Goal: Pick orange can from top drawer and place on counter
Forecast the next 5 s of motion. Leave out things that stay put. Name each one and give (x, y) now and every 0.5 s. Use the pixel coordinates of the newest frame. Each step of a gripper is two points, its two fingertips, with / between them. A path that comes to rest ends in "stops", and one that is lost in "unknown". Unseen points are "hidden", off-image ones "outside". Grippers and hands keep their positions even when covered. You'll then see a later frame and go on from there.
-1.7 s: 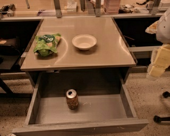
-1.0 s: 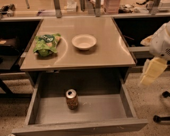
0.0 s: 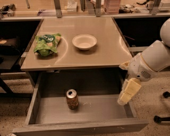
robot gripper with yellow fingers: (120, 103)/(120, 66) (108, 113)/(109, 78) (93, 121)/(93, 85) (93, 121)/(93, 84) (90, 119)/(91, 84) (85, 116)/(89, 83) (80, 113)/(87, 82) (73, 114)/(80, 82) (70, 115)/(78, 83) (68, 117)/(76, 84) (67, 116)/(75, 86)

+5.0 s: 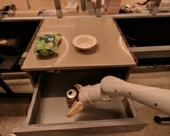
orange can: (72, 99) (72, 100) (71, 100) (73, 98) (79, 92) (90, 79) (94, 73) (99, 69) (110, 58) (117, 51) (116, 49)
robot gripper with yellow fingers: (67, 116)/(75, 86) (67, 110)/(72, 90) (67, 107)/(71, 92) (68, 103)/(72, 90) (73, 97)/(78, 83) (82, 83)/(89, 69) (87, 78)/(94, 63) (92, 73)/(98, 60) (103, 62)/(108, 50) (111, 54)/(116, 43) (109, 51)/(114, 42)

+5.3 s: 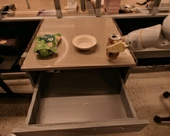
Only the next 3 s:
orange can: (113, 47) (111, 44) (111, 43) (110, 42) stops
robot gripper with yellow fingers: (107, 49)/(112, 40) (105, 45)/(110, 38) (105, 43)/(110, 37) (105, 42)/(109, 37) (105, 42)/(109, 37) (105, 43)/(110, 36) (104, 44)/(110, 36)

